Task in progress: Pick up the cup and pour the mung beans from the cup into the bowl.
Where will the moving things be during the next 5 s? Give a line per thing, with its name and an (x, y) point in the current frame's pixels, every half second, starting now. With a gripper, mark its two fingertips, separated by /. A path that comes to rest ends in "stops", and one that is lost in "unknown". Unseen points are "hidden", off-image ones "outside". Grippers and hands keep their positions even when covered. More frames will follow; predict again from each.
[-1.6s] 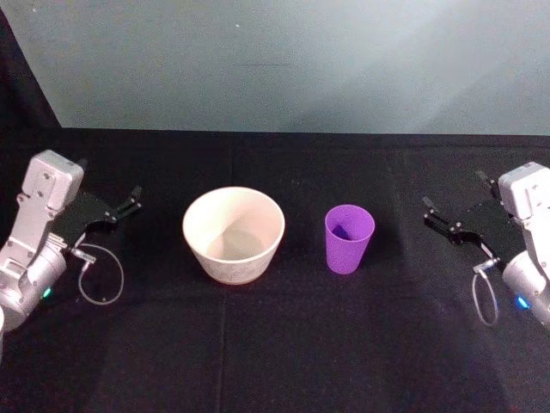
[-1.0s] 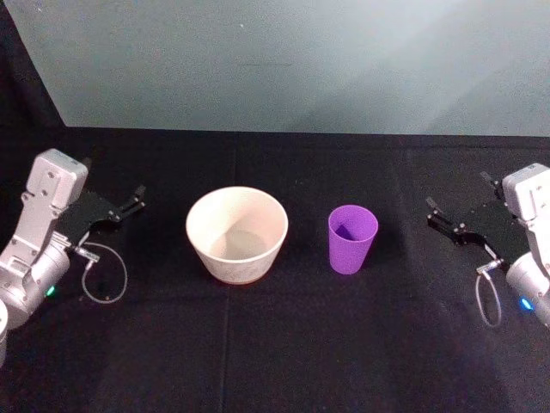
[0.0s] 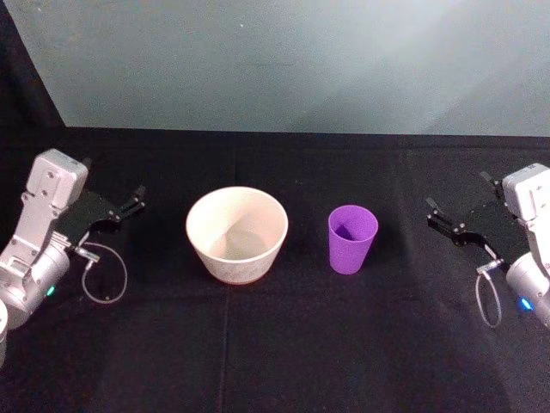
purple cup: (348, 238) (348, 238) (348, 238) (348, 238) (348, 238) (348, 238) (348, 238) (347, 235) (347, 235) (349, 228) (352, 209)
robot's right gripper: (427, 200)/(477, 174) (427, 200)/(477, 174) (427, 200)/(477, 174) (427, 200)/(477, 174) (432, 222)/(481, 195) (382, 276)/(425, 242) (335, 269)/(377, 238) (323, 252)/(367, 226) (321, 240)/(365, 217) (324, 234)/(357, 217) (330, 210)/(364, 191)

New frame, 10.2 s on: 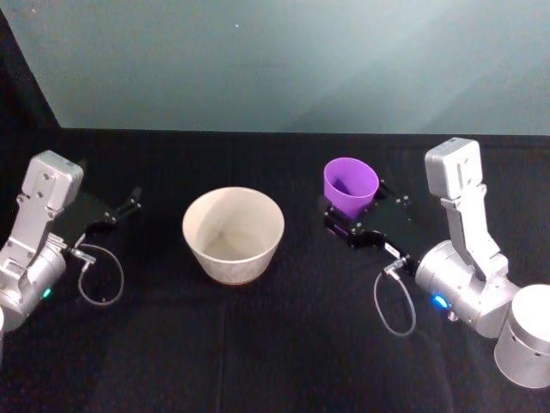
purple cup: (350, 193) (324, 185) (290, 184) (268, 190) (267, 195) (267, 196) (262, 196) (260, 197) (260, 197) (256, 198) (255, 199)
mung beans: hidden (321, 189) (300, 191) hidden hidden (258, 211) (253, 213) (247, 217) (242, 227) (238, 234) (236, 237)
robot's right gripper: (323, 199)/(357, 178) (307, 197)/(340, 168) (278, 201)/(300, 162) (257, 210)/(266, 170) (258, 210)/(259, 171) (258, 209)/(254, 172) (255, 210)/(245, 175) (254, 212)/(241, 179) stops

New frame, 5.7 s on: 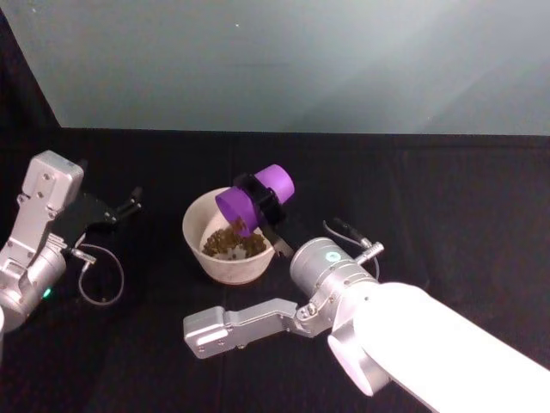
purple cup: (253, 200) (254, 201) (254, 201) (253, 199) (253, 196) (269, 192) (296, 186) (321, 184) (334, 198) (343, 209) (340, 219)
robot's right gripper: (253, 213)/(237, 182) (253, 213)/(237, 183) (253, 214)/(236, 185) (254, 211)/(234, 185) (257, 207)/(232, 184) (258, 205)/(231, 185) (279, 201)/(275, 166) (309, 198)/(332, 160) (312, 210)/(343, 180) (315, 216)/(347, 193) (313, 225)/(345, 205)

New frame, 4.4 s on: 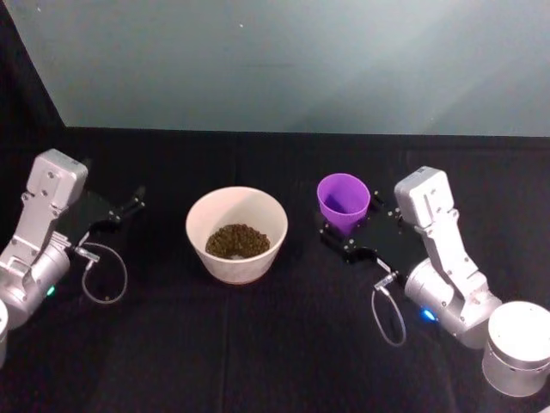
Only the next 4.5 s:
purple cup: (344, 206) (340, 217) (339, 225) (335, 231) (331, 237) stops
robot's right gripper: (316, 214)/(349, 191) (312, 222)/(344, 202) (311, 230)/(342, 210) (299, 237)/(342, 210) (310, 216)/(358, 187) (378, 180)/(432, 162) (384, 208)/(435, 190) stops

